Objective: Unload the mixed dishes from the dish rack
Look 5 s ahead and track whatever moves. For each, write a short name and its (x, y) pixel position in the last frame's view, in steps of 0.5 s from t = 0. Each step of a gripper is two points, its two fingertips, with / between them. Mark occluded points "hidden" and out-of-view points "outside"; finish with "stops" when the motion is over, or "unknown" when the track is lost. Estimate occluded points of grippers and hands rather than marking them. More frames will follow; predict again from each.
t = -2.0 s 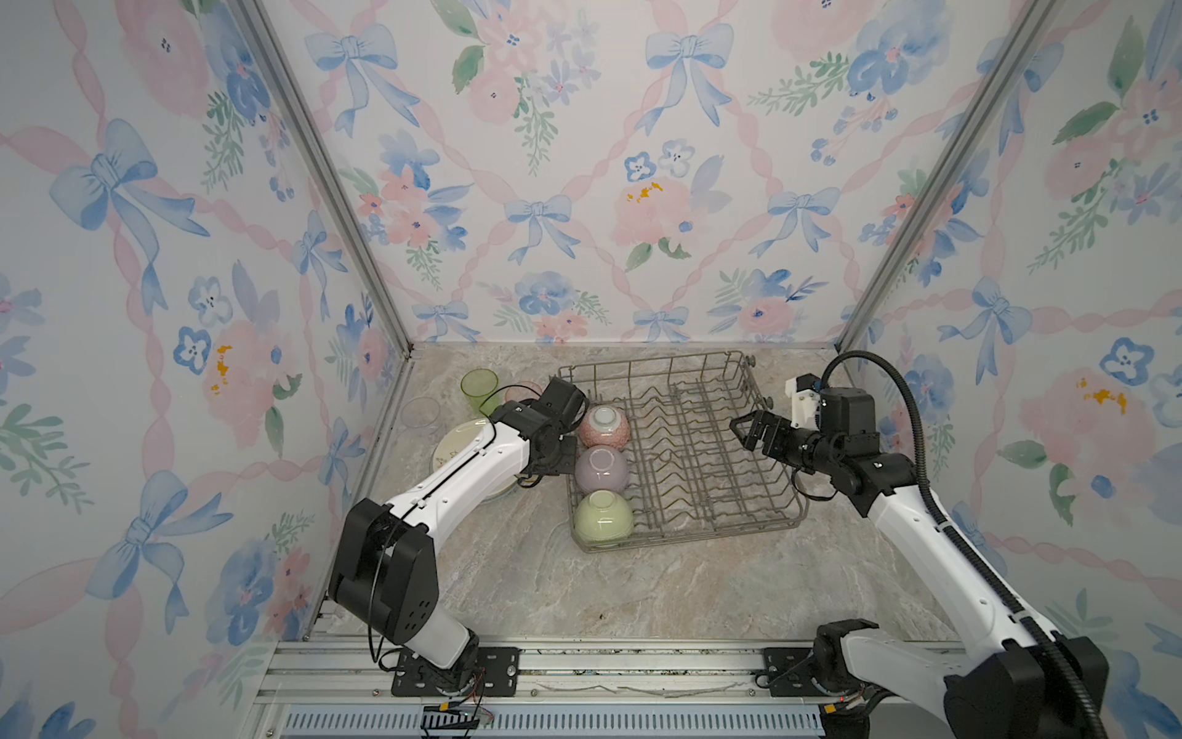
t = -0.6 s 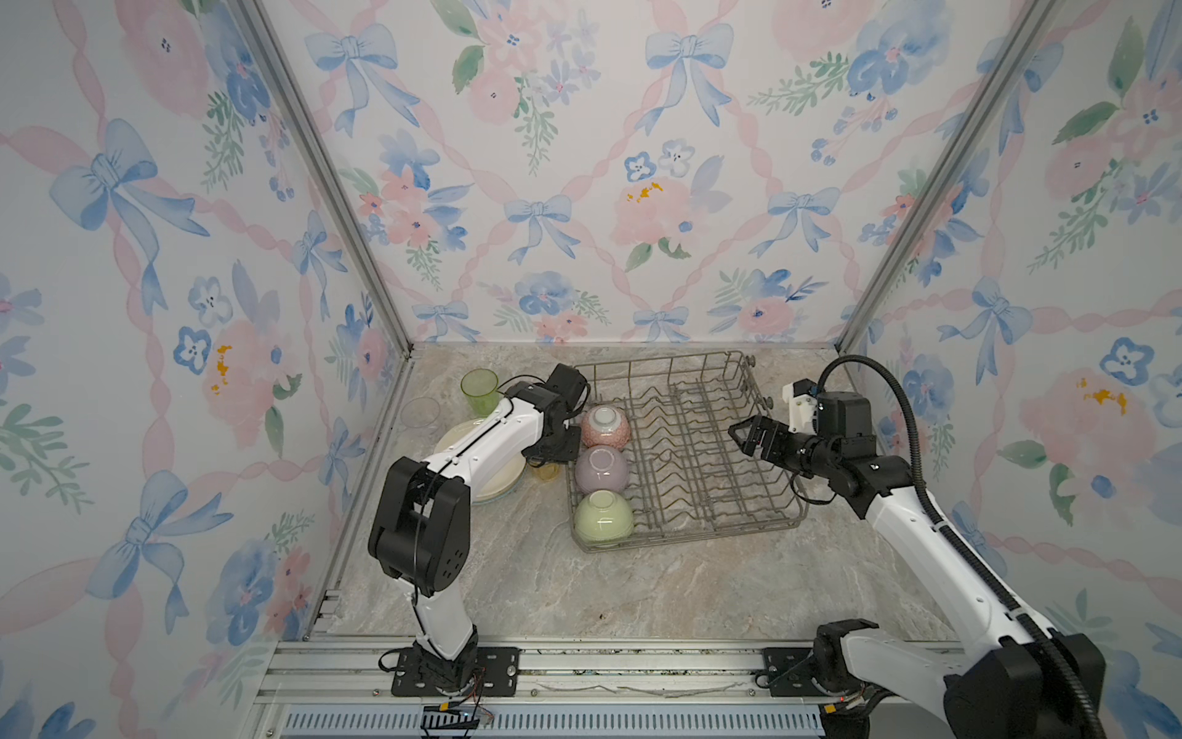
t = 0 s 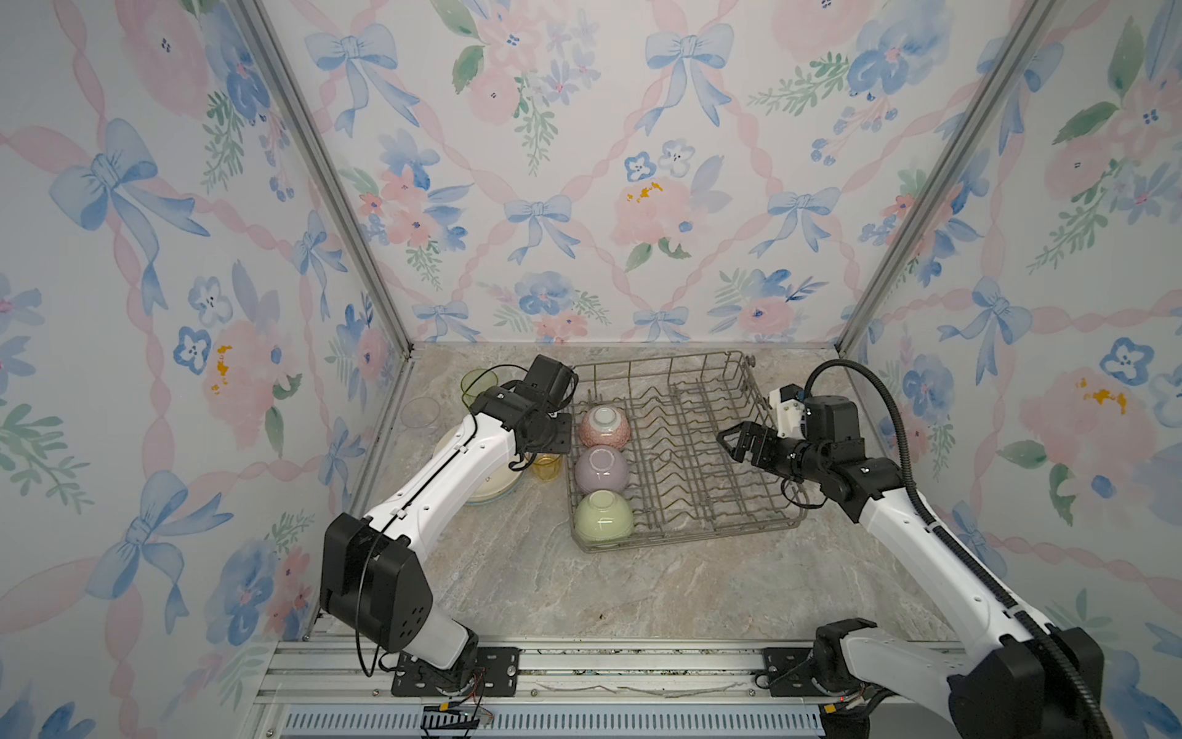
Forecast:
robot's left gripper: (539, 439)/(565, 440) (550, 464)/(596, 466) (549, 484)/(594, 483) (563, 490)/(593, 489) (569, 498)/(587, 497) stops
robot's right gripper: (718, 437)/(753, 450) (689, 453)/(723, 463) (658, 488)/(693, 497) (625, 497)/(655, 510) (613, 498)/(643, 511) (606, 502)/(635, 516) (607, 505)/(641, 518) (600, 503)/(631, 519) (601, 501)/(629, 517) stops

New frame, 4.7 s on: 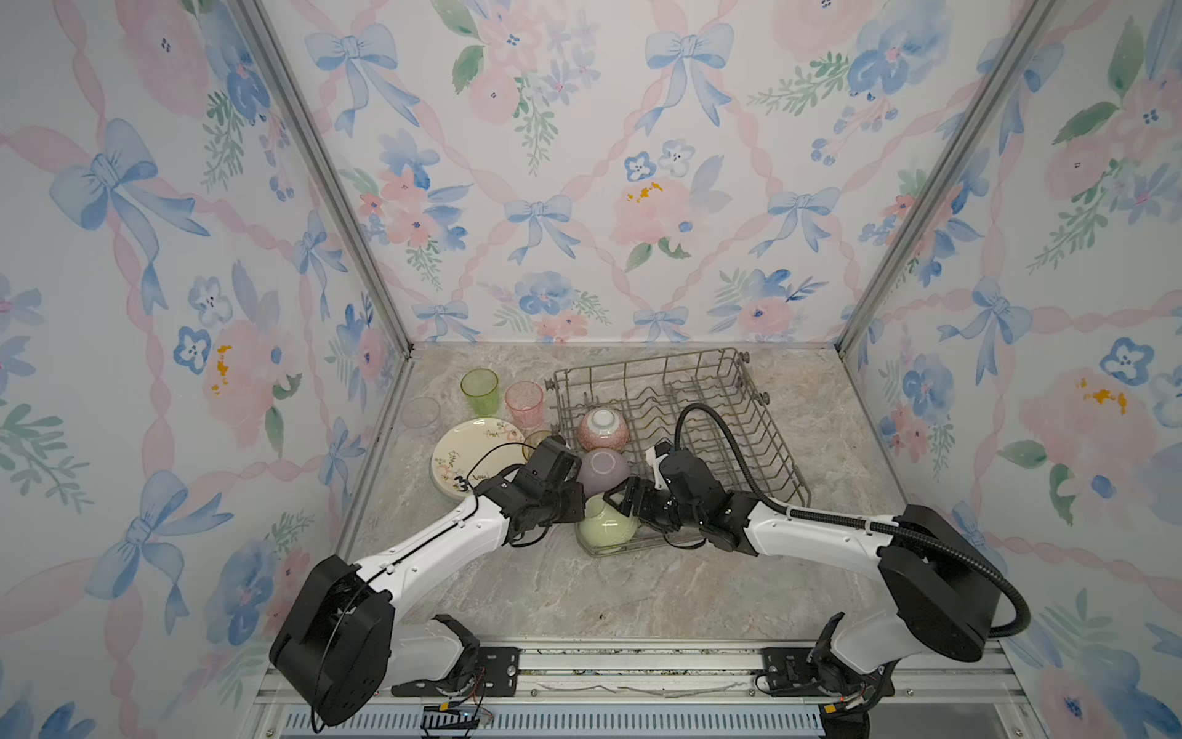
robot's left gripper: (571, 505)/(583, 504) (566, 502)/(583, 501) (567, 491)/(589, 489) (568, 491)/(589, 490) (565, 490)/(590, 488) (545, 484)/(589, 478) stops
robot's right gripper: (605, 498)/(628, 509) (605, 497)/(629, 507) (606, 491)/(632, 497) (605, 490)/(631, 499) (599, 503)/(623, 512) (601, 505)/(620, 511) (603, 499)/(617, 503) (592, 494)/(604, 498) (588, 492)/(596, 495) (601, 490)/(602, 490) (617, 481)/(639, 479)

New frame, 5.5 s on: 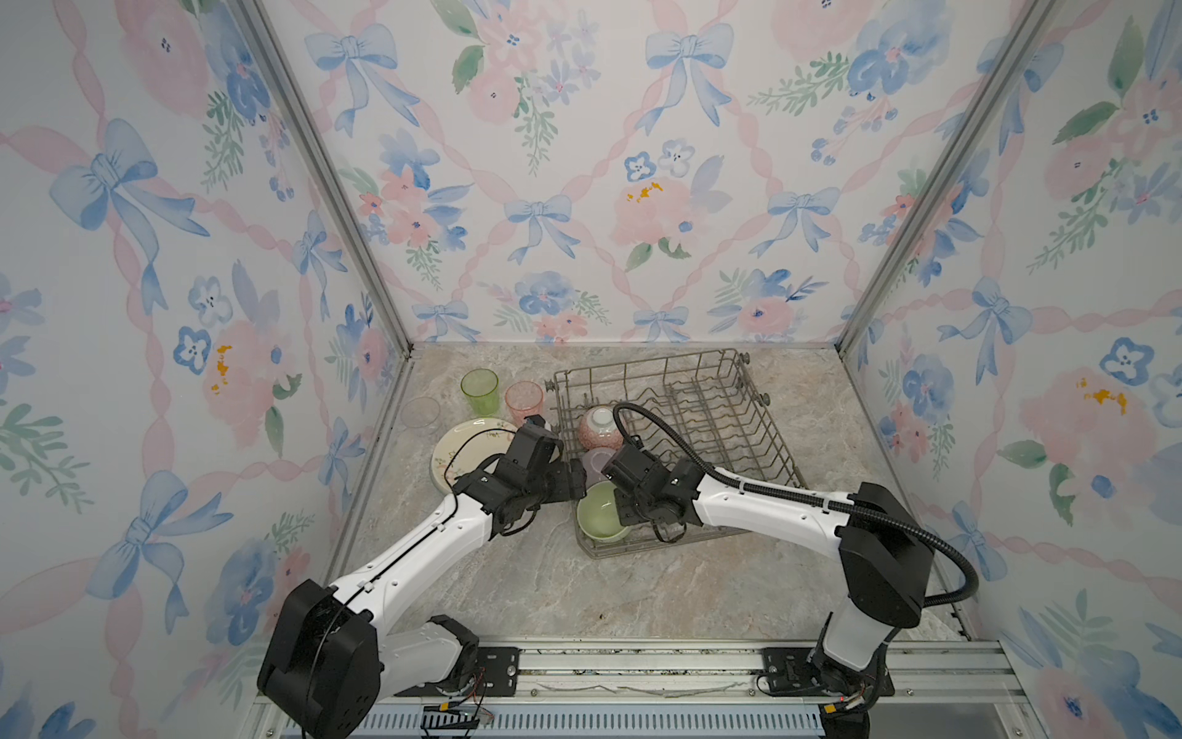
green bowl: (606, 512) (608, 503) (625, 486) (663, 480) (689, 497) (685, 509) (662, 543) (639, 578) (629, 585) (621, 581) (619, 580)
pink bowl: (602, 430) (602, 430) (602, 430) (602, 430) (604, 430) (619, 424) stops
robot's left gripper: (540, 482)/(584, 475) (539, 482)/(584, 476) (540, 482)/(584, 476) (552, 480)/(591, 478) (571, 474)/(580, 474) (579, 456)/(582, 456) (583, 450)/(585, 450) stops
robot's right gripper: (626, 503)/(641, 500) (633, 500)/(636, 499) (651, 466)/(654, 466) (691, 469)/(694, 468) (715, 492)/(718, 492) (709, 503)/(712, 503) (685, 535)/(687, 534) (661, 564)/(664, 563) (651, 572)/(654, 570) (639, 564)/(645, 560) (631, 546)/(659, 532)

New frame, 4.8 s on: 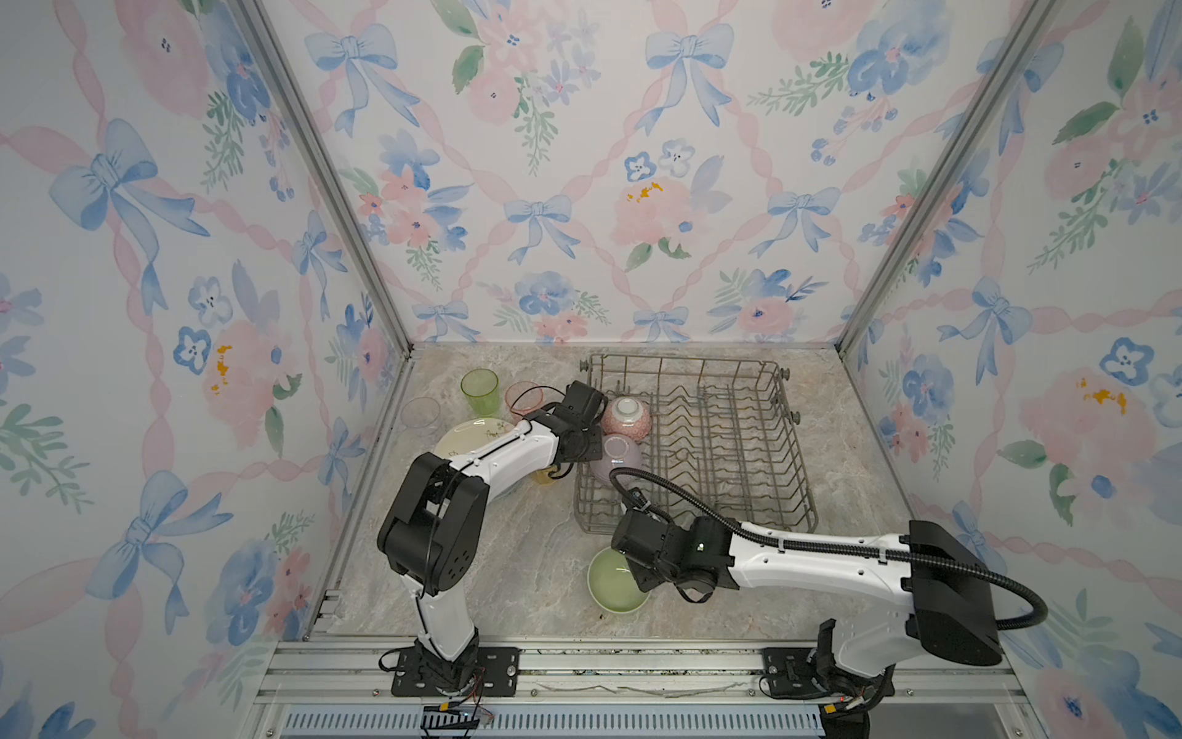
robot's right gripper: (632, 560)/(653, 550) (644, 500)/(681, 492) (622, 469)/(657, 471) (616, 466)/(649, 472) (612, 459)/(642, 468) (610, 455)/(639, 465) (608, 437)/(635, 446) (614, 448)/(646, 460) (608, 441)/(635, 455) stops

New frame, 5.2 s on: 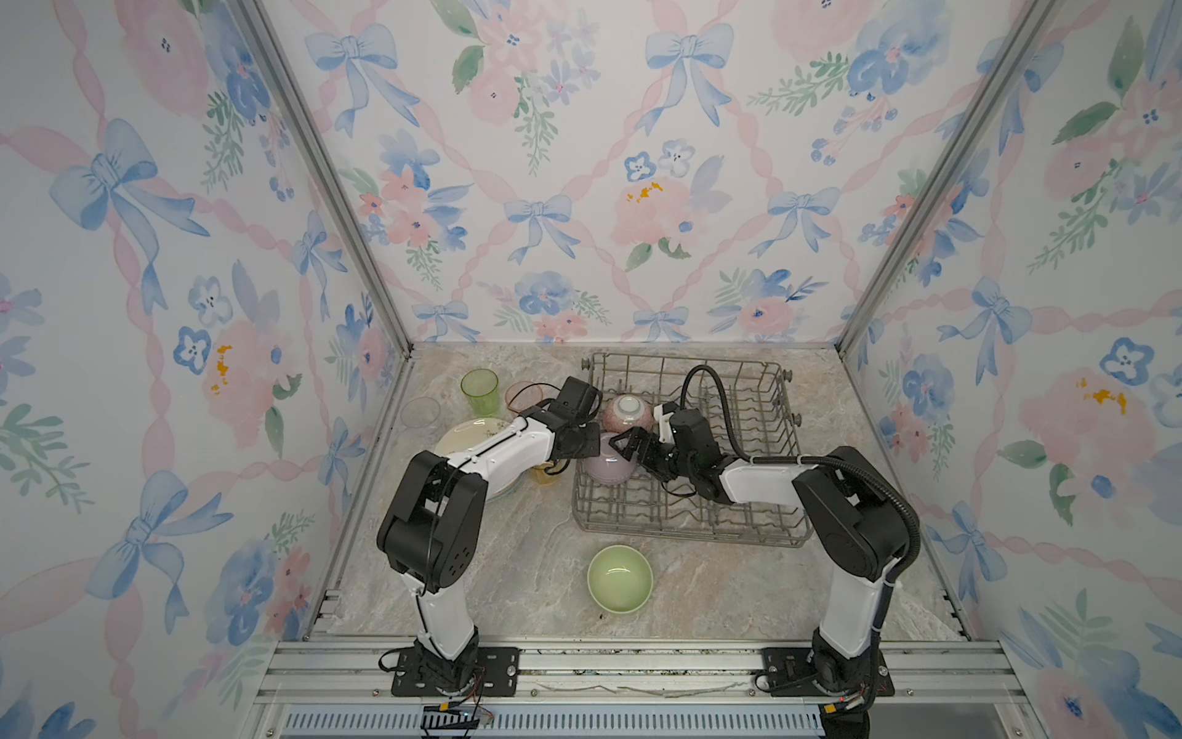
robot's left gripper: (585, 446)/(587, 446) (583, 445)/(585, 445) (580, 444)/(583, 444) (580, 444)/(583, 444) (581, 444)/(584, 444) (582, 443)/(586, 443) (578, 442)/(600, 440) (572, 432)/(606, 430) (562, 431)/(605, 427) stops
robot's right gripper: (608, 442)/(633, 458) (605, 447)/(631, 462) (606, 447)/(628, 462) (599, 451)/(620, 464) (586, 454)/(600, 461) (596, 456)/(614, 461) (619, 453)/(645, 453) (634, 458)/(661, 457) (631, 455)/(650, 455) (629, 452)/(641, 452) (635, 449)/(638, 449)

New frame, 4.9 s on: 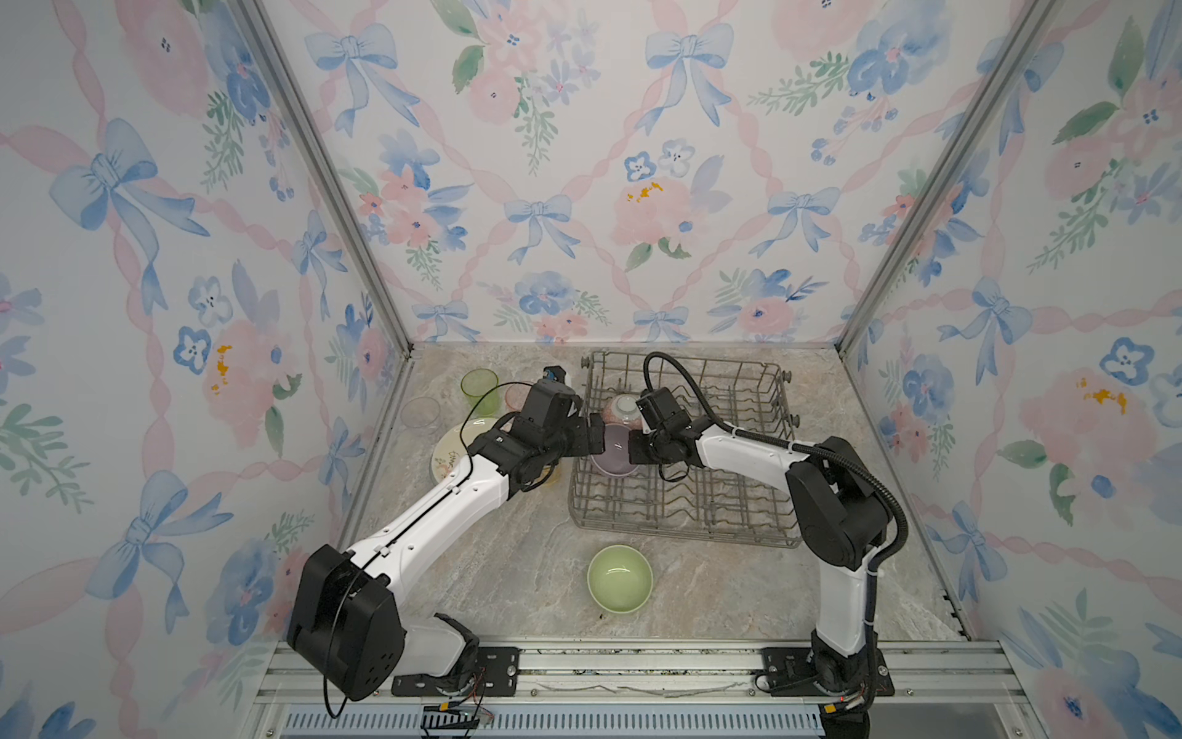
purple bowl: (615, 449) (627, 435) (627, 493) (623, 532) (619, 567) stops
robot's right gripper: (634, 449)/(637, 449) (649, 427)/(652, 427) (646, 489)/(650, 488) (642, 545)/(645, 543) (641, 552)/(644, 550) (631, 559)/(646, 549) (629, 543)/(653, 530) (652, 462)/(685, 460) (644, 416)/(679, 424) (633, 404)/(665, 414) (625, 407)/(655, 418)

